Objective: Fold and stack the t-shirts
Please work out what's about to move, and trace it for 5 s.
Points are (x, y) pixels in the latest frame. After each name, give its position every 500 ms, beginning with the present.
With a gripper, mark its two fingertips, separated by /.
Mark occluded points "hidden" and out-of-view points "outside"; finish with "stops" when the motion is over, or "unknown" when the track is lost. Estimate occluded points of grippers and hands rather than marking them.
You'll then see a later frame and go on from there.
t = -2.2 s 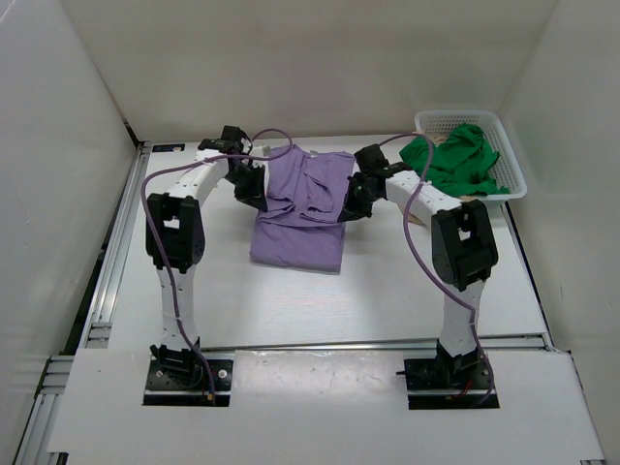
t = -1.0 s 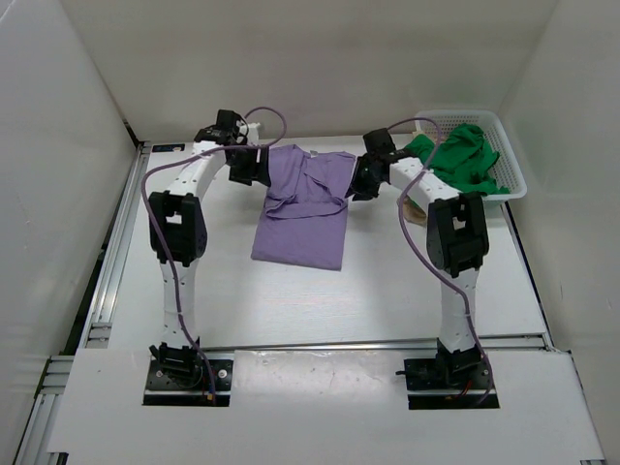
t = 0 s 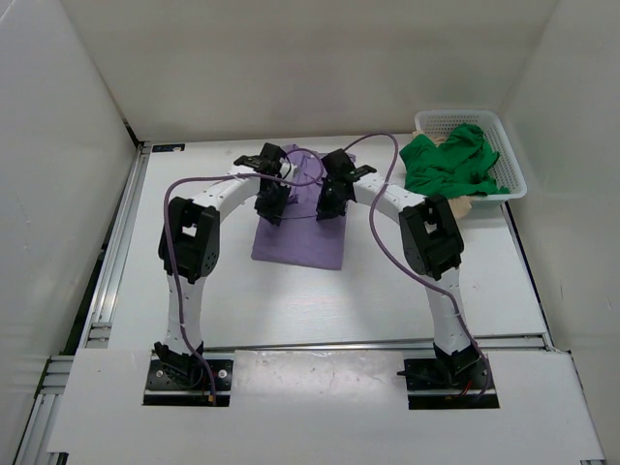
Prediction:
robot's left gripper: (276, 223)/(280, 224) (269, 219)/(281, 223) (268, 193)/(284, 198) (254, 177)/(274, 183) (274, 204)/(276, 205) (268, 196)/(280, 199) (248, 176)/(274, 181) (225, 217)/(253, 221) (217, 229)/(235, 226) (241, 233)/(263, 236) (244, 251)/(262, 254)
robot's right gripper: (318, 218)/(318, 218) (322, 221)/(322, 221) (331, 207)/(331, 207) (343, 186)/(343, 186) (335, 207)/(335, 207) (325, 198)/(325, 198) (336, 186)/(344, 189) (341, 214)/(365, 223) (333, 264)/(357, 272) (326, 259)/(347, 268) (326, 259)/(338, 265)

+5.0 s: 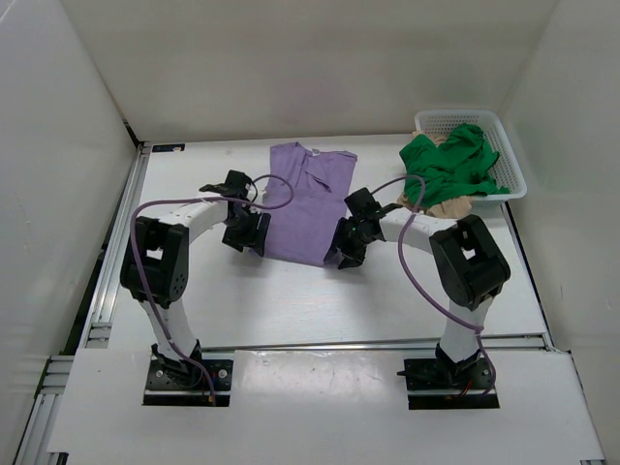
purple t-shirt: (303, 206) (302, 208) (297, 226) (300, 259) (302, 255) (304, 251) (305, 249) (305, 248) (305, 248) (303, 249) (268, 228)
robot's left gripper: (243, 250)/(262, 254) (257, 252)/(257, 252) (246, 279)/(246, 279) (237, 276)/(237, 276) (249, 234)/(249, 234) (259, 218)/(259, 218) (242, 192)/(248, 192) (276, 226)/(286, 229) (247, 208)/(274, 214) (253, 251)/(268, 253) (249, 243)/(249, 243)
robot's right gripper: (326, 259)/(339, 266) (332, 260)/(332, 260) (336, 274)/(336, 274) (338, 299)/(338, 299) (347, 249)/(347, 249) (349, 231)/(349, 231) (349, 199)/(358, 204) (339, 222)/(339, 222) (337, 219)/(352, 225) (345, 257)/(359, 262) (356, 244)/(371, 251)

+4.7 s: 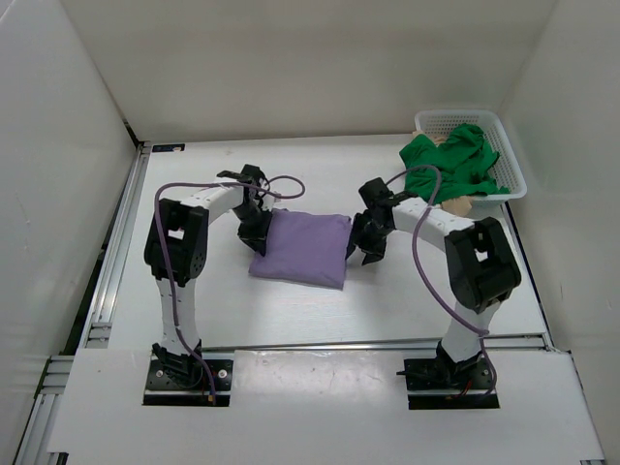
purple t-shirt: (302, 249) (248, 215) (197, 184) (169, 170) stops
robot's left gripper: (263, 254)/(263, 254) (223, 228)/(223, 228) (160, 195)/(161, 195) (136, 180)/(136, 180) (121, 174)/(141, 168) (175, 152)/(198, 149) (186, 170)/(196, 169) (185, 171)/(208, 169) (170, 129)/(199, 126) (158, 139)/(191, 136) (139, 161)/(174, 157)
robot's right gripper: (348, 257)/(362, 262) (361, 237)/(377, 244) (369, 224)/(386, 231) (373, 228)/(390, 234) (369, 209)/(388, 215) (368, 214)/(386, 220) (372, 218)/(390, 223) (372, 218)/(391, 224) (441, 137)/(463, 155) (445, 169)/(455, 181) (460, 160)/(460, 160)

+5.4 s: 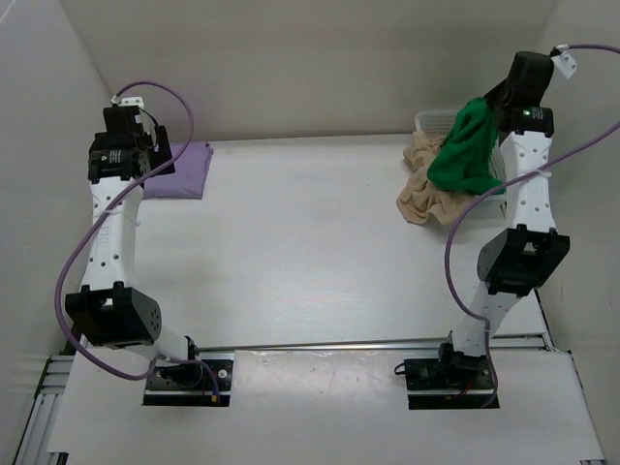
green t-shirt: (468, 150) (435, 125) (352, 236) (308, 293) (307, 293) (305, 289) (312, 267) (320, 245) (333, 235) (351, 227) (339, 244)
robot's left gripper: (125, 171)/(161, 165) (117, 183)/(155, 175) (127, 196)/(164, 189) (198, 222)/(232, 230) (249, 285)/(272, 306) (241, 280)/(243, 281) (209, 204)/(239, 211) (274, 281)/(293, 305) (292, 302)/(293, 303) (244, 165)/(244, 165) (221, 268)/(221, 268)
robot's right gripper: (499, 95)/(499, 95) (405, 23)/(405, 23) (346, 116)/(351, 119) (341, 227)/(369, 234) (357, 307)/(384, 312) (371, 301)/(371, 301) (396, 251)/(396, 251) (391, 263)/(391, 263) (399, 265)/(399, 265) (440, 166)/(440, 166) (397, 333)/(413, 339)

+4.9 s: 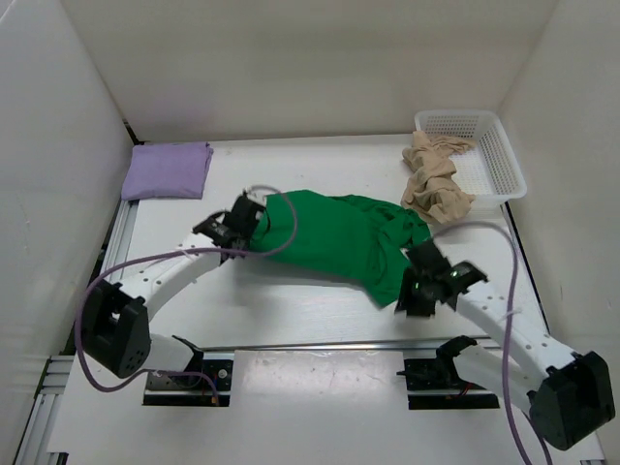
green t-shirt: (342, 241) (327, 255) (326, 256) (324, 244) (304, 172) (305, 147) (308, 233) (306, 241) (305, 237) stops
robot's left gripper: (227, 243)/(227, 243) (215, 279)/(215, 279) (211, 276)/(211, 276) (208, 276)/(208, 276) (194, 115)/(194, 115) (183, 129)/(183, 129) (196, 272)/(196, 272) (191, 282)/(191, 282) (196, 253)/(196, 253) (194, 257)/(194, 257) (192, 260)/(196, 260)
robot's right gripper: (397, 309)/(406, 312) (398, 280)/(416, 289) (398, 274)/(419, 282) (406, 276)/(406, 276) (408, 107)/(408, 107) (429, 146)/(429, 146) (401, 289)/(401, 289) (404, 272)/(404, 272) (400, 239)/(400, 239) (399, 228)/(399, 228) (398, 224)/(398, 224)

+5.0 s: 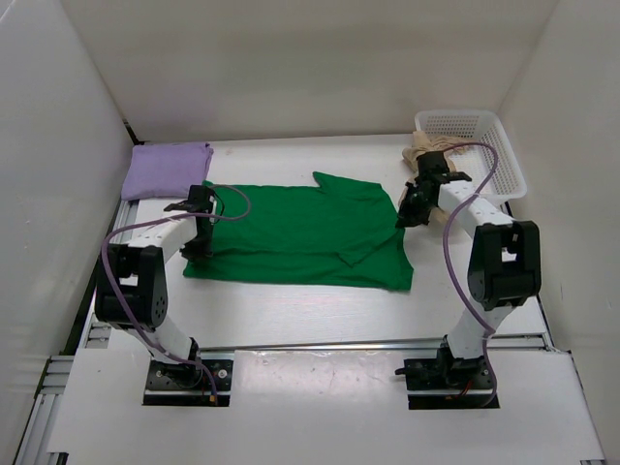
green t-shirt: (304, 233) (304, 233) (304, 233) (304, 234) (293, 255) (291, 266) stops
robot's left gripper: (193, 260)/(196, 260) (169, 235)/(183, 235) (173, 270)/(196, 269) (194, 276)/(195, 276) (175, 296)/(175, 296) (170, 255)/(190, 258) (335, 287)/(345, 305) (344, 295)/(348, 302) (344, 292)/(350, 304) (343, 293)/(343, 293) (326, 271)/(327, 273)
robot's right gripper: (398, 225)/(398, 225) (393, 214)/(403, 217) (397, 238)/(420, 247) (401, 280)/(408, 284) (400, 301)/(400, 301) (399, 322)/(399, 322) stops

